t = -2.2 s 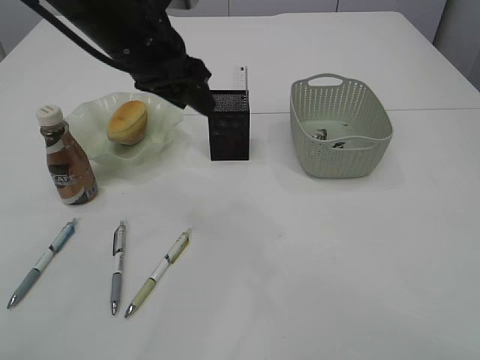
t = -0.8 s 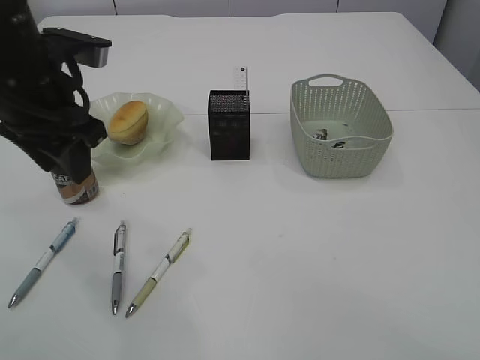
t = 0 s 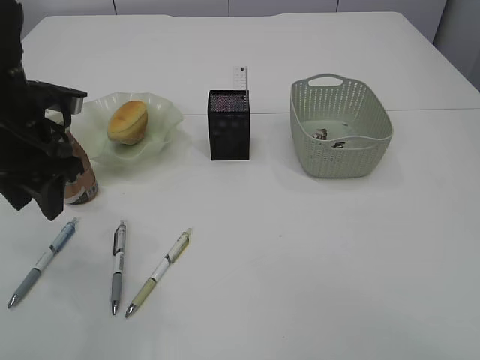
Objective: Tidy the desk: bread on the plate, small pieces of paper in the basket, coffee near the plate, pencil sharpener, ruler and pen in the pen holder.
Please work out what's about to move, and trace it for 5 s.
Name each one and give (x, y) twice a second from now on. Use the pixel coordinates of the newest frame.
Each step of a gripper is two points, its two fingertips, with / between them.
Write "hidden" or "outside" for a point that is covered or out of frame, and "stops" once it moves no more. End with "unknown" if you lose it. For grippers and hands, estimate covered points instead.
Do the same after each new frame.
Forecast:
robot's left gripper: (24, 204)/(51, 212) (26, 218)/(56, 230) (34, 212)/(59, 226) (38, 228)/(62, 243) (32, 230)/(54, 246) (23, 229)/(45, 245) (27, 232)/(51, 246) (31, 237)/(58, 248) (21, 257)/(50, 267) (29, 256)/(58, 264) (33, 250)/(63, 259)

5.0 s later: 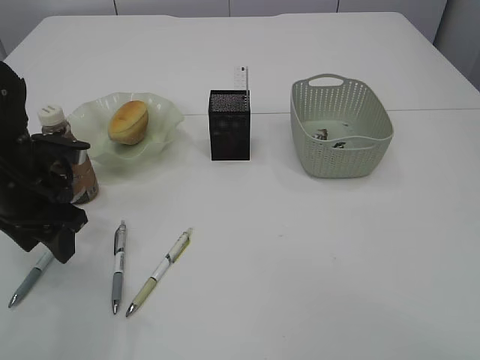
robot's left gripper: (34, 247)/(64, 256) (32, 260)/(61, 269) (40, 255)/(69, 262) (13, 268)/(44, 275) (11, 272)/(42, 279) (12, 272)/(43, 279) (14, 280)/(45, 287) (17, 282)/(48, 288) (17, 284)/(48, 291) (26, 289)/(31, 290) (25, 292)/(29, 293)

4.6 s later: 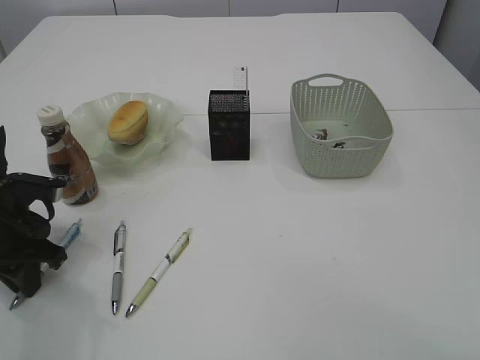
blue and white pen: (47, 264) (45, 266) (43, 268) (65, 225) (87, 182) (114, 146) (135, 109) (158, 119) (170, 143) (175, 154) (181, 146)
robot's left gripper: (26, 290)/(30, 291) (24, 294)/(28, 295) (22, 295)/(26, 295) (61, 266)/(65, 267) (82, 217)/(85, 217) (112, 179)/(115, 180) (144, 146)/(147, 146) (165, 163)/(168, 164) (172, 180)/(175, 181) (177, 195)/(180, 196) (183, 183)/(187, 183)
robot's right gripper: outside outside outside outside outside (441, 210)/outside (376, 144)/(415, 146) (300, 137)/(333, 138) (270, 136)/(294, 137) (220, 130)/(242, 130) (187, 122)/(208, 124)

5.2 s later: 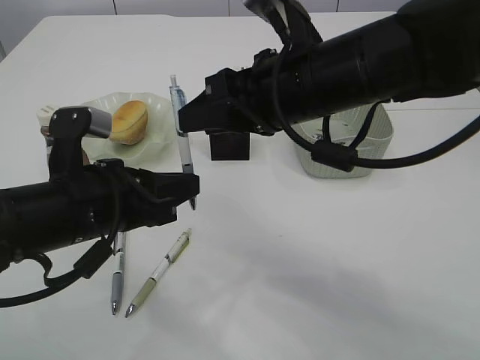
blue and white pen: (183, 142) (187, 138) (191, 132) (196, 131) (201, 132) (203, 133) (209, 134) (209, 135) (208, 137) (203, 140) (218, 128)
robot's left gripper: (188, 183)/(191, 184) (194, 180)/(197, 180) (200, 176)/(203, 177) (206, 175)/(209, 175) (212, 177)/(214, 177) (212, 178)/(214, 178) (212, 178)/(215, 178) (212, 179)/(215, 179) (211, 180)/(217, 181) (199, 174)/(219, 174) (203, 183)/(225, 184)
robot's right gripper: (184, 121)/(206, 124) (187, 115)/(208, 119) (185, 111)/(207, 115) (181, 105)/(202, 110) (178, 108)/(199, 112) (181, 109)/(195, 112) (190, 111)/(197, 112) (191, 111)/(197, 112) (190, 112)/(196, 112) (186, 114)/(192, 115) (202, 106)/(209, 106)

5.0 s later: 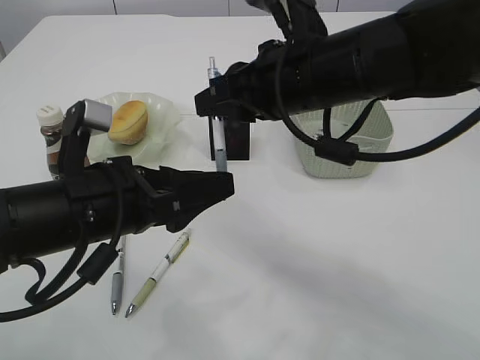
blue and white pen: (218, 128) (231, 101) (236, 73) (228, 51) (225, 54) (224, 67) (222, 81) (223, 96) (223, 112) stops
robot's left gripper: (203, 183)/(225, 184) (203, 183)/(226, 185) (202, 191)/(225, 194) (203, 201)/(226, 207) (200, 210)/(224, 218) (182, 226)/(208, 236) (180, 189)/(207, 201) (162, 168)/(191, 181) (138, 156)/(167, 169) (102, 130)/(134, 140) (83, 118)/(115, 126)
robot's right gripper: (202, 106)/(209, 106) (230, 72)/(236, 69) (226, 53)/(233, 50) (213, 33)/(218, 30) (213, 37)/(219, 34) (215, 47)/(220, 45) (213, 47)/(223, 44) (213, 47)/(225, 44) (239, 38)/(253, 40) (239, 53)/(252, 59) (233, 119)/(247, 126)

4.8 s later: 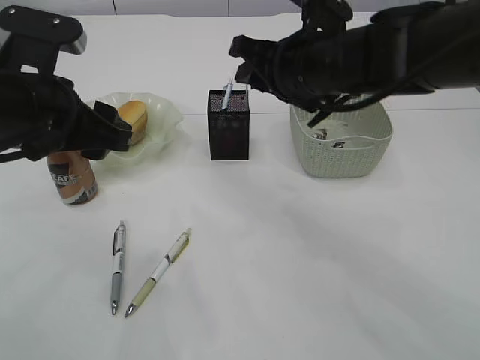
robot's left gripper: (91, 125)/(122, 133) (83, 117)/(114, 124) (72, 129)/(101, 133) (30, 155)/(63, 158) (30, 238)/(64, 239) (83, 239)/(113, 241) (96, 258)/(122, 259) (105, 258)/(129, 258) (107, 269)/(131, 268) (119, 265)/(124, 265) (117, 253)/(122, 253)
robot's right gripper: (240, 78)/(254, 85) (242, 198)/(257, 201) (324, 293)/(342, 290) (353, 314)/(372, 310) (367, 312)/(386, 306) (369, 312)/(387, 306) (368, 312)/(387, 307) (356, 288)/(375, 284) (355, 272)/(374, 267) stops

